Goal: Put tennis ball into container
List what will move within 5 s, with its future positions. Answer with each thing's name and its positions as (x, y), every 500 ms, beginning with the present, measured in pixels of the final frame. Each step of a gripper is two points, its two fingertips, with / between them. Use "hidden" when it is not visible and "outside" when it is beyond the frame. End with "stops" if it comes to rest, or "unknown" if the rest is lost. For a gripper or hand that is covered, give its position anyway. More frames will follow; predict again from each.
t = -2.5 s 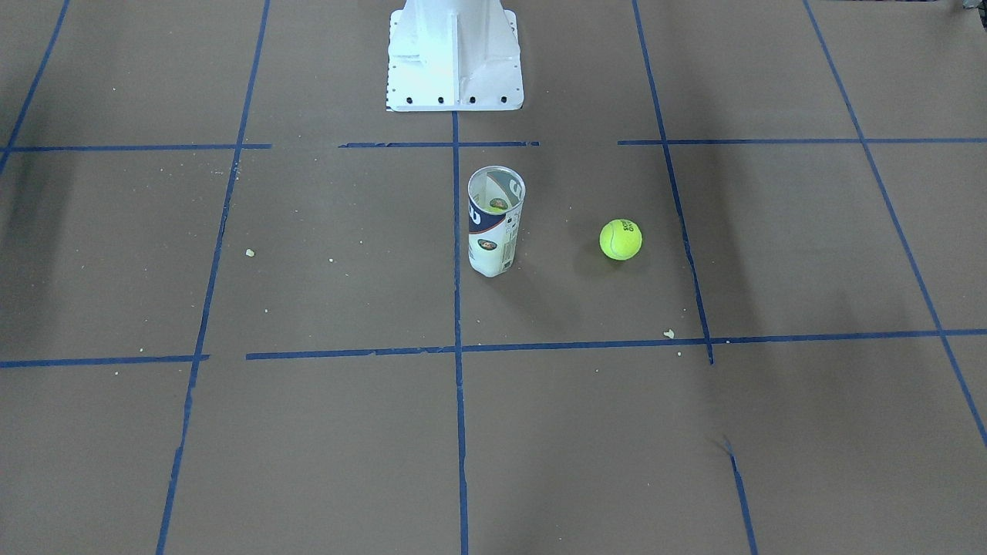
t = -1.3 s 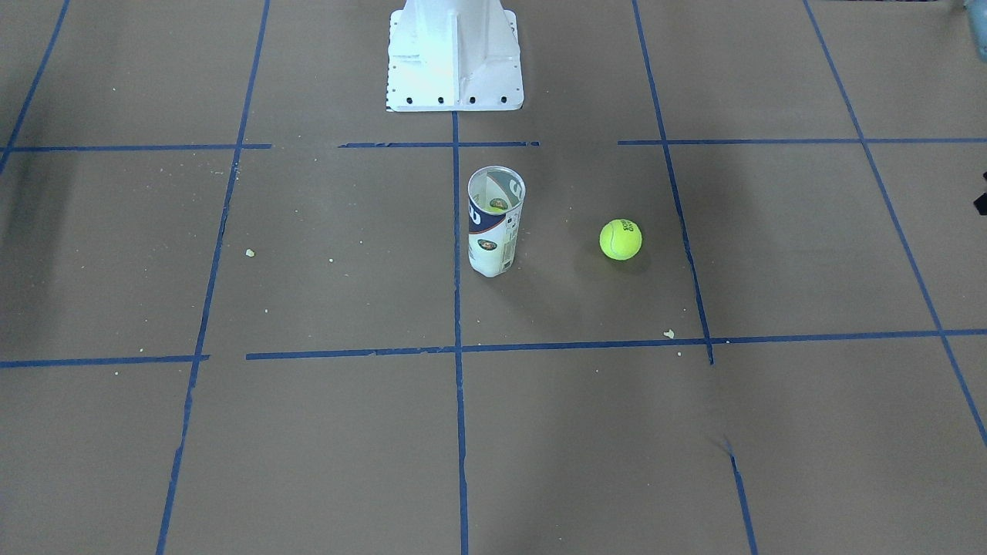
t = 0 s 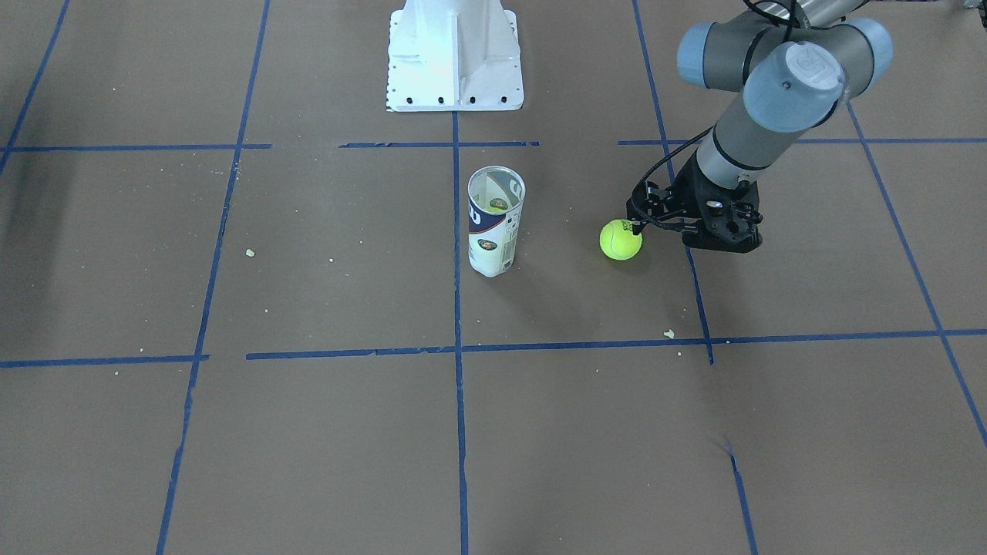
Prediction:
yellow tennis ball: (620, 239) (620, 239) (620, 238) (620, 235) (620, 232) (615, 221) (594, 185) (573, 151) (530, 161) (500, 176) (495, 193)
robot's left gripper: (693, 236)/(637, 230) (664, 234)/(612, 230) (651, 233)/(601, 228) (650, 237)/(601, 233) (644, 239)/(603, 235) (649, 220)/(616, 216) (669, 180)/(631, 180) (594, 149)/(553, 149) (534, 164)/(494, 164) (524, 164)/(485, 163) (536, 151)/(472, 149)

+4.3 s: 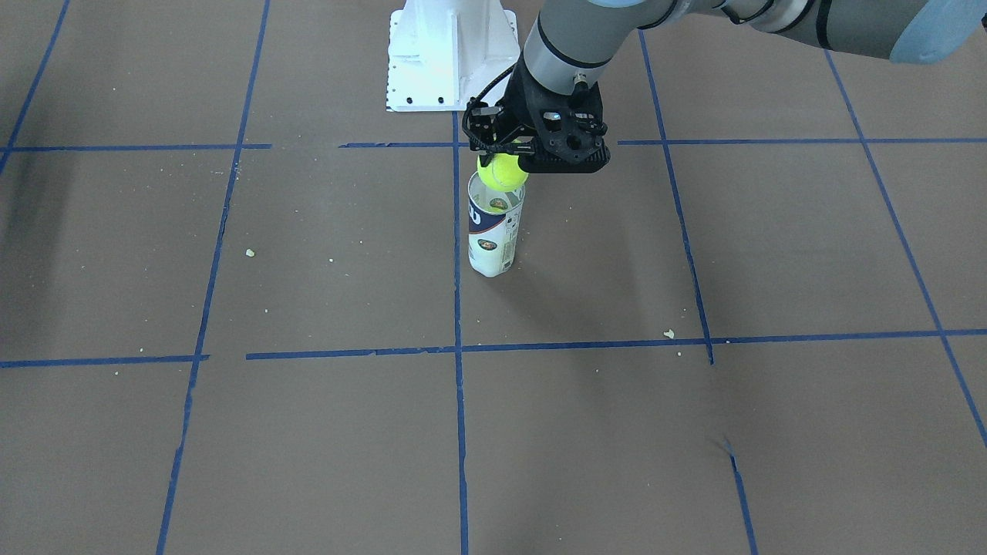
yellow tennis ball: (503, 168) (496, 190) stops
robot's left gripper: (525, 164)/(485, 164) (536, 156)/(475, 154) (541, 149)/(478, 146) (627, 167)/(565, 164) (804, 224)/(739, 217) outside/(924, 241) outside outside outside stops

